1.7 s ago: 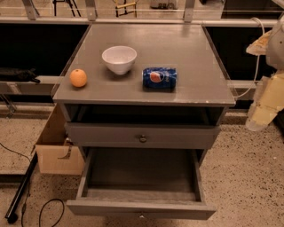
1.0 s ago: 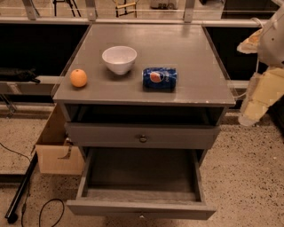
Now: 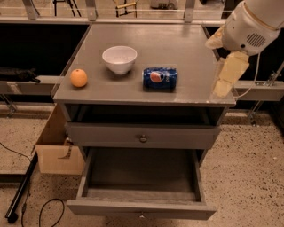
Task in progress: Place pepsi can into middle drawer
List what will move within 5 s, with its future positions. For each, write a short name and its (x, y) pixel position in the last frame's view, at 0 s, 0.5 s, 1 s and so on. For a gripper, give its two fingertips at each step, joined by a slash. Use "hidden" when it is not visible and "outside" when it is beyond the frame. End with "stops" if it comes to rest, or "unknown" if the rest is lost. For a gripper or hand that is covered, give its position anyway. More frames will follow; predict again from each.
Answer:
robot gripper with yellow fingers: (217, 99)/(207, 45) (208, 88)/(207, 42) (201, 84)/(206, 42) (195, 84)/(205, 42) (189, 84)/(204, 42) (182, 78)/(199, 38) (174, 78)/(190, 40) (168, 80)/(183, 45) (166, 84)/(180, 52) (164, 87)/(176, 60) (164, 88)/(174, 64)

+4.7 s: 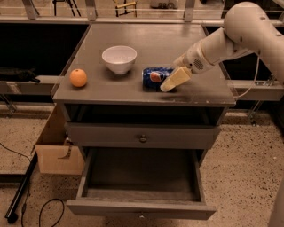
blue pepsi can: (160, 78) (160, 78) (160, 78) (160, 77) (170, 74) (188, 91) (197, 108) (201, 126) (194, 148) (189, 158) (182, 164)
robot gripper with yellow fingers: (164, 89)/(175, 63) (164, 87)/(174, 64) (165, 85)/(173, 66) (166, 84)/(173, 67) (176, 82)/(183, 64) (194, 101)/(202, 81) (203, 119)/(211, 99) (206, 136)/(214, 116) (200, 160)/(208, 140) (193, 170)/(202, 151) (186, 174)/(194, 157)

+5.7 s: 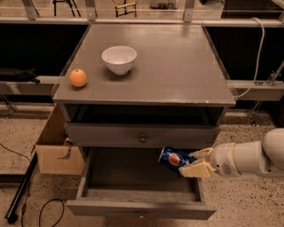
blue pepsi can: (178, 161) (173, 167) (169, 173) (167, 176) (162, 179) (160, 176) stops
robot gripper with yellow fingers: (182, 171)/(190, 155) (177, 176)/(185, 161) (172, 181)/(179, 169) (170, 184)/(177, 172) (165, 187)/(172, 175) (162, 183)/(170, 172) (161, 181)/(170, 171) (160, 181)/(169, 171) stops

